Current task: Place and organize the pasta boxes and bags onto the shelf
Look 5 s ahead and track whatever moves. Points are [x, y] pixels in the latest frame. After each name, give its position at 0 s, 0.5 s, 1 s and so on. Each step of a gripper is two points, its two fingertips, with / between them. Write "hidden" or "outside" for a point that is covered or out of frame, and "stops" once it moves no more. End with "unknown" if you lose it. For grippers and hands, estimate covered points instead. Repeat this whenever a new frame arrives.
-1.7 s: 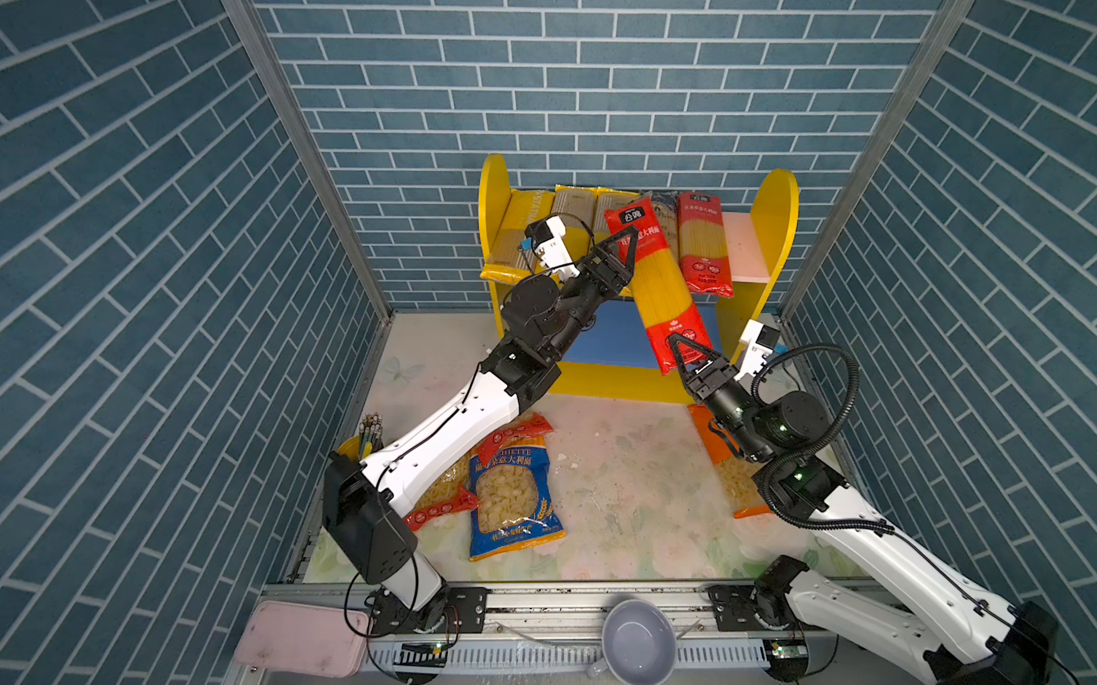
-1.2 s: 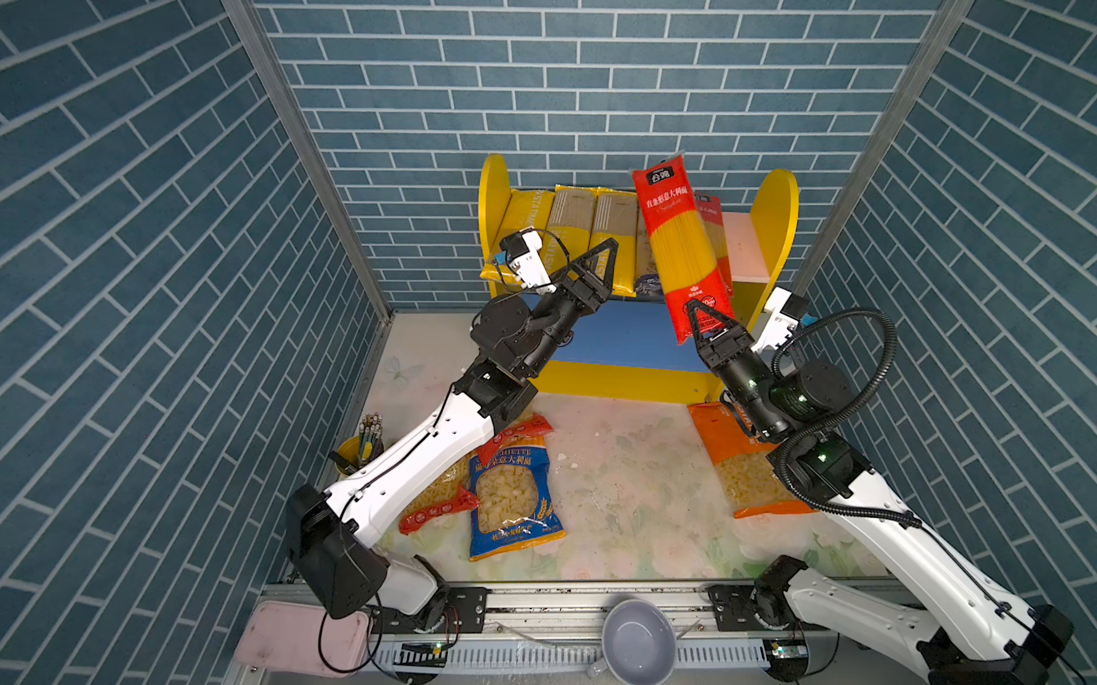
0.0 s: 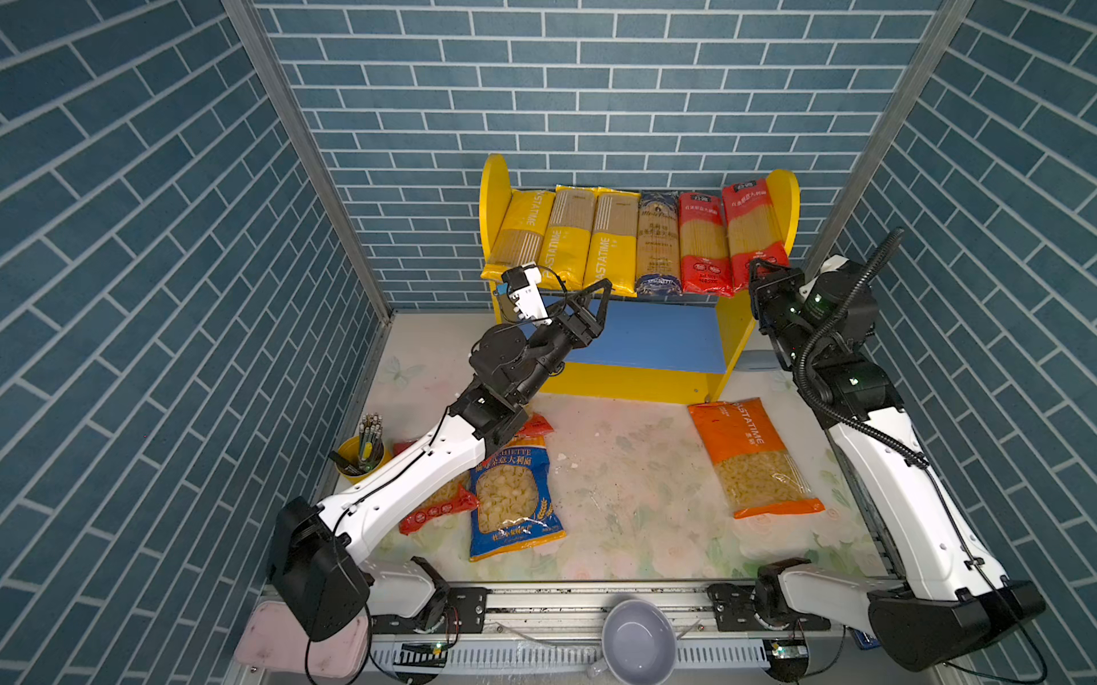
robot's left gripper: [589, 290]/[608, 282] [590, 292]/[609, 284] [590, 295]/[609, 289] [590, 299]/[610, 293] [593, 300]/[612, 294] [590, 311]/[612, 309] [574, 368]/[607, 381] [543, 398]/[577, 406] [496, 455]/[529, 455] [477, 479]/[511, 476] [469, 474]/[500, 463]
robot's right gripper: [757, 261]/[758, 269] [756, 263]/[756, 278] [779, 260]/[775, 292] [761, 266]/[758, 291] [754, 261]/[750, 271] [765, 258]/[756, 291] [721, 322]/[727, 343] [649, 390]/[667, 402] [578, 447]/[601, 452] [550, 469]/[573, 472] [558, 444]/[579, 452]

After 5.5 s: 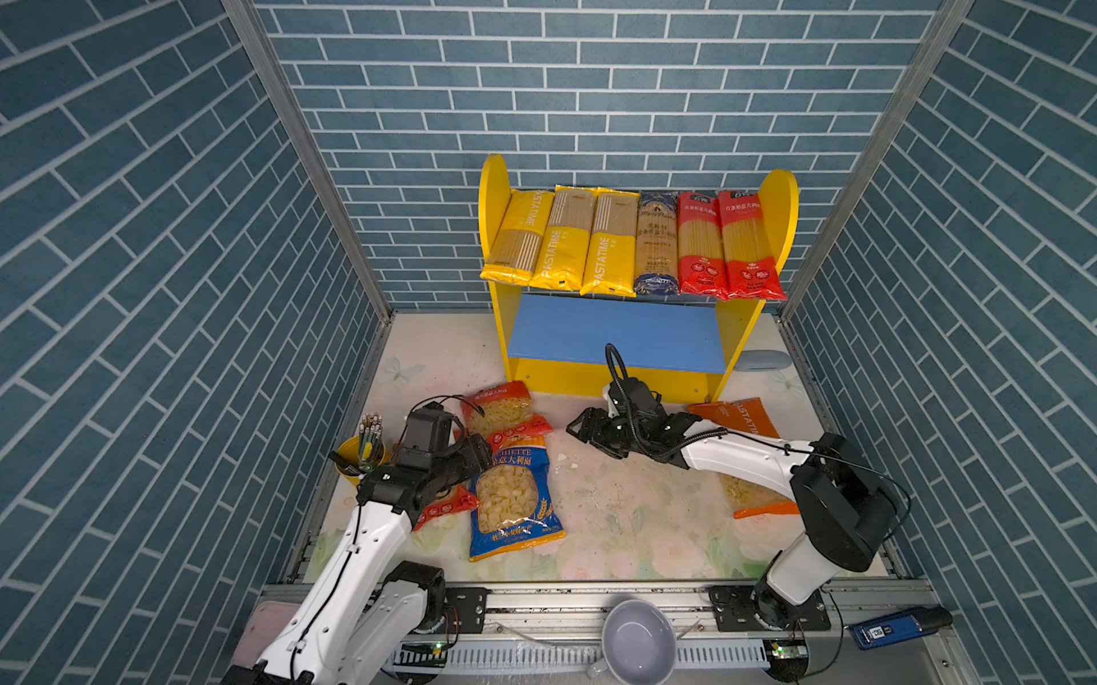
red macaroni bag: [506, 420] [505, 419] [503, 417] [508, 412] [528, 411] [596, 434] [625, 456] [627, 462] [626, 460] [626, 496] [645, 501]
robot's left gripper: [463, 463]/[492, 449] [471, 458]/[498, 444] [474, 459]/[500, 444] [474, 458]/[500, 444] [481, 443]/[506, 429] [517, 436]/[542, 431] [549, 437]/[576, 438] [569, 435]/[596, 438] [569, 433]/[596, 437] [572, 427]/[599, 431] [586, 436]/[614, 442]
robot's right gripper: [567, 430]/[588, 441] [543, 419]/[566, 431] [525, 425]/[536, 430] [526, 421]/[526, 421] [550, 398]/[550, 398] [633, 428]/[633, 428] [670, 453]/[693, 467] [645, 487]/[668, 506] [639, 476]/[643, 481] [650, 511]/[651, 512] [681, 481]/[698, 486]

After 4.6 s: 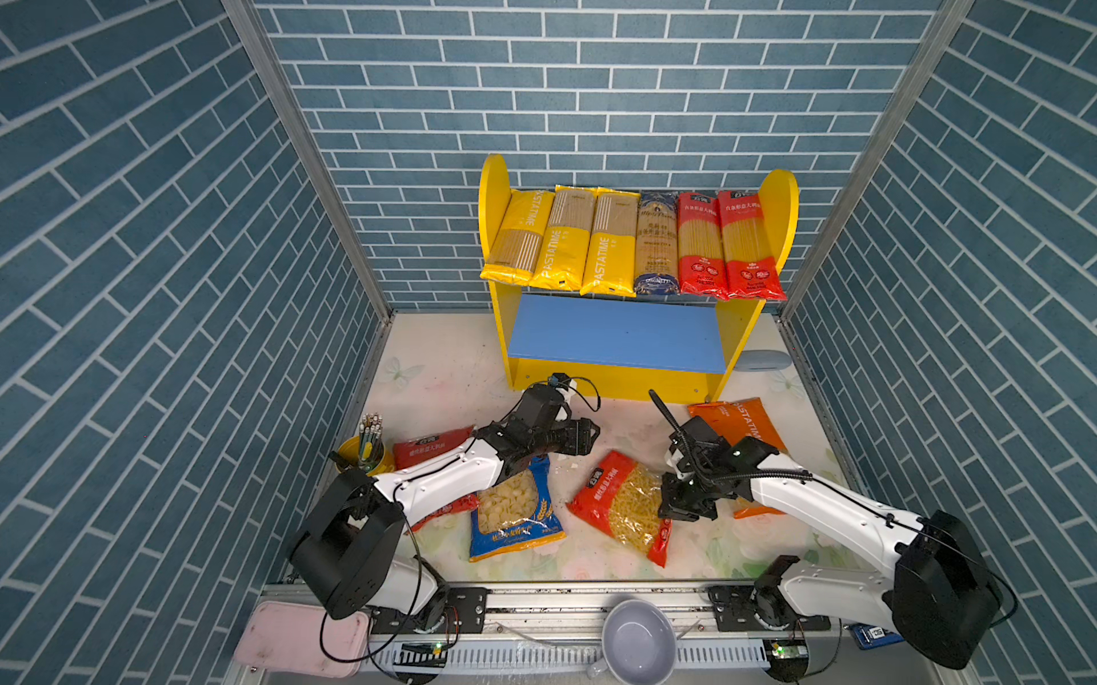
red macaroni bag: [626, 505] [650, 500] [651, 500] [646, 497] [619, 488] [628, 487] [629, 487] [622, 483] [616, 476] [607, 472] [616, 471]
robot's left gripper: [572, 427]/[599, 431] [587, 438]/[615, 444] [590, 455]/[618, 462] [595, 480]/[622, 485] [600, 428]/[626, 432] [579, 479]/[607, 489] [571, 500]/[598, 507] [562, 474]/[589, 479] [577, 475]/[599, 472] [573, 468]/[589, 464] [562, 438]/[579, 434]
robot's right gripper: [660, 514]/[662, 515] [680, 486]/[700, 494] [680, 520]/[712, 539] [666, 503]/[688, 517] [619, 504]/[642, 520] [666, 471]/[697, 483] [636, 473]/[663, 482] [643, 479]/[667, 497] [619, 457]/[637, 472] [613, 457]/[621, 465] [621, 451]/[624, 454]

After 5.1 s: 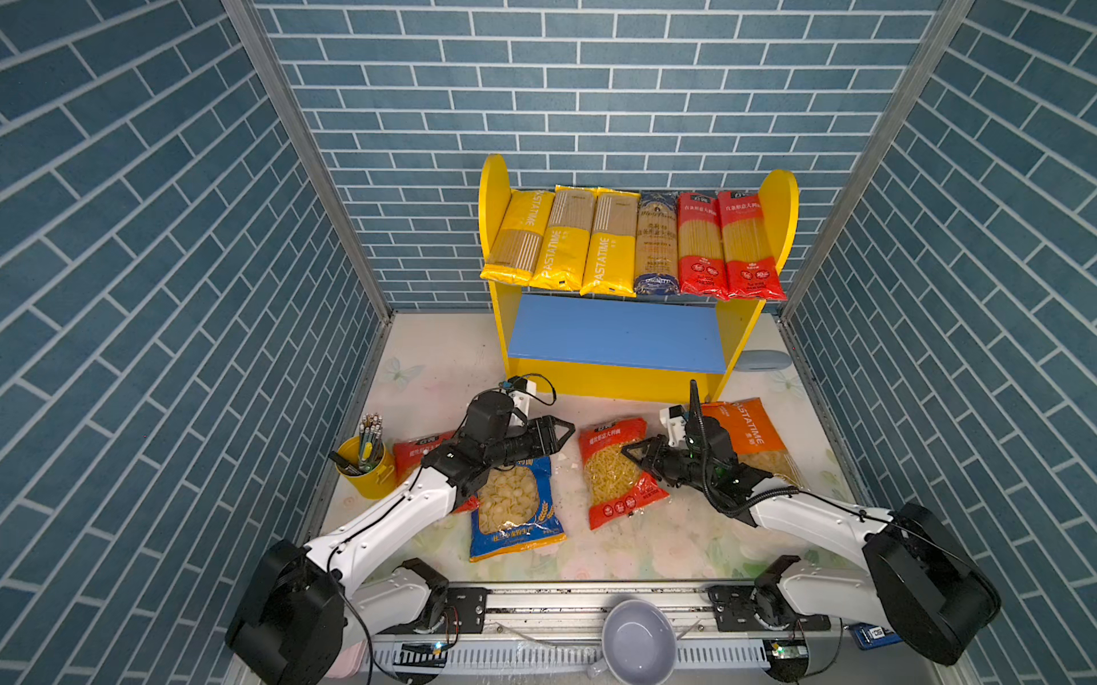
red macaroni bag: [619, 471] [616, 439] [598, 398] [583, 369] [576, 351] [579, 352] [571, 350] [561, 346] [561, 345] [571, 347] [576, 348]
robot's left gripper: [555, 433]/[574, 428] [550, 432]/[570, 421] [545, 409]/[558, 392] [528, 403]/[539, 386] [526, 400]/[539, 382] [543, 392]/[554, 377] [526, 393]/[538, 376] [520, 394]/[532, 376] [529, 388]/[540, 371] [532, 379]/[542, 362] [536, 375]/[546, 358]
robot's right gripper: [622, 450]/[625, 453] [618, 420]/[620, 422] [603, 378]/[604, 380] [588, 348]/[589, 350] [587, 329]/[590, 336] [596, 335]/[603, 348] [597, 342]/[598, 344] [585, 330]/[585, 331] [584, 324]/[585, 334] [592, 342]/[600, 359] [594, 370]/[607, 384]

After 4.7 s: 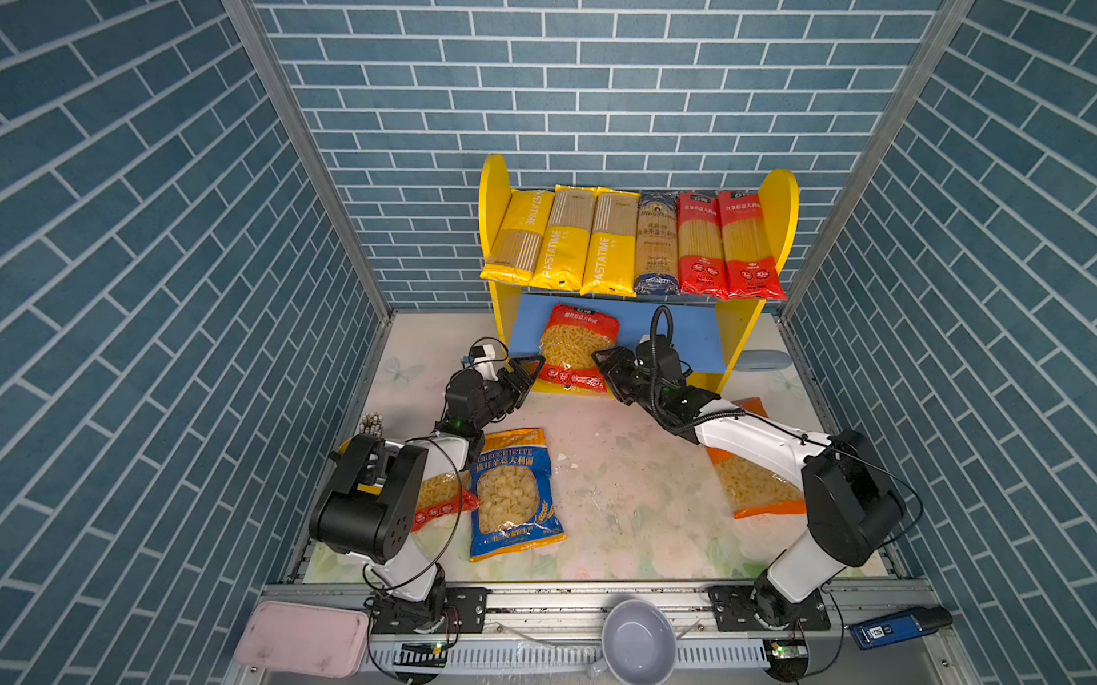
red macaroni bag: [576, 348] [576, 349] [566, 343] [550, 334] stops
robot's left gripper: [534, 376]/[544, 359] [537, 375]/[547, 358] [515, 377]/[529, 361] [485, 401]/[510, 386] [483, 409]/[510, 394] [483, 413]/[510, 398] [482, 417]/[509, 401] [479, 421]/[507, 406] [476, 423]/[505, 408] [459, 435]/[491, 418] [457, 465]/[489, 448]
robot's right gripper: [594, 354]/[604, 371] [591, 374]/[602, 384] [585, 372]/[587, 374] [570, 356]/[570, 357] [572, 353]/[572, 353] [575, 357]/[575, 357] [570, 359]/[583, 366] [560, 367]/[563, 369] [579, 358]/[579, 358] [571, 384]/[582, 390] [541, 459]/[557, 462]

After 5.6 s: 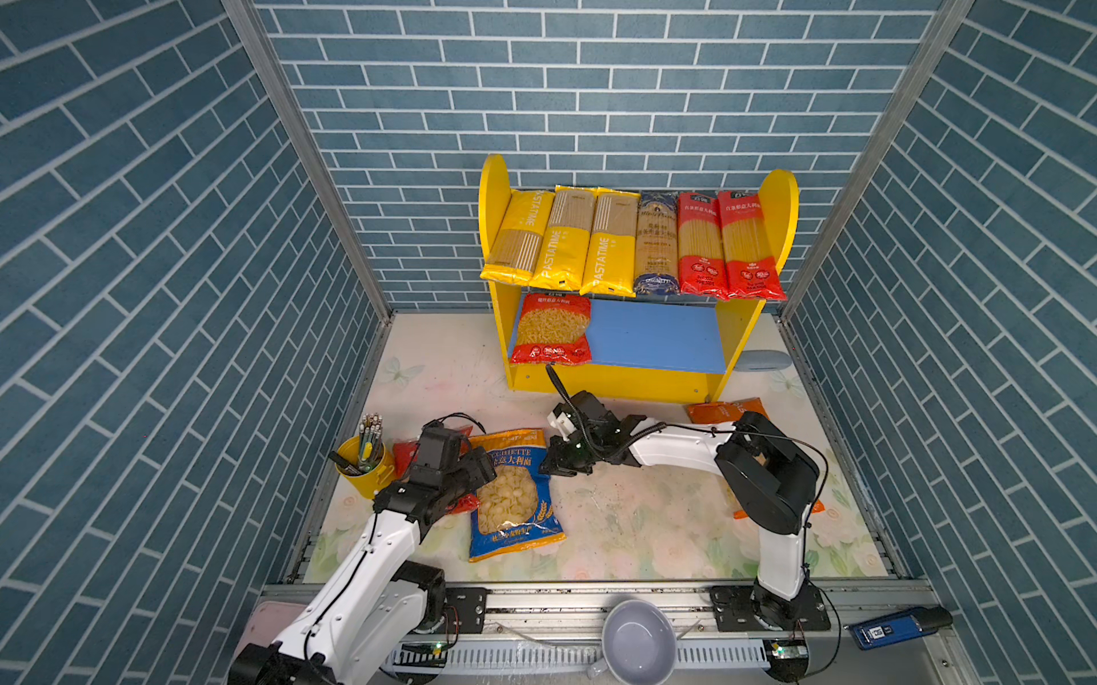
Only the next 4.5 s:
blue pasta bag: [513, 493] [513, 493] [514, 491] [578, 468] [593, 466] [613, 462] [638, 459] [654, 461] stops
red macaroni bag: [437, 479] [437, 479] [437, 479] [437, 479] [437, 479] [440, 481] [454, 483] [503, 483] [529, 483] [531, 483]
robot's left gripper: [460, 478]/[493, 461] [459, 483]/[495, 472] [451, 494]/[488, 484] [455, 504]/[485, 497] [452, 493]/[475, 491] [467, 489]/[479, 488] [483, 485]/[484, 485] [560, 476]/[562, 477] [505, 472]/[536, 470] [467, 500]/[501, 486]
robot's right gripper: [539, 470]/[540, 470] [538, 473]/[556, 477] [536, 501]/[538, 501] [601, 479]/[601, 479] [618, 478]/[619, 478] [635, 476]/[635, 476] [661, 472]/[661, 472] [682, 473]/[690, 477] [636, 473]/[653, 473] [573, 488]/[594, 487]

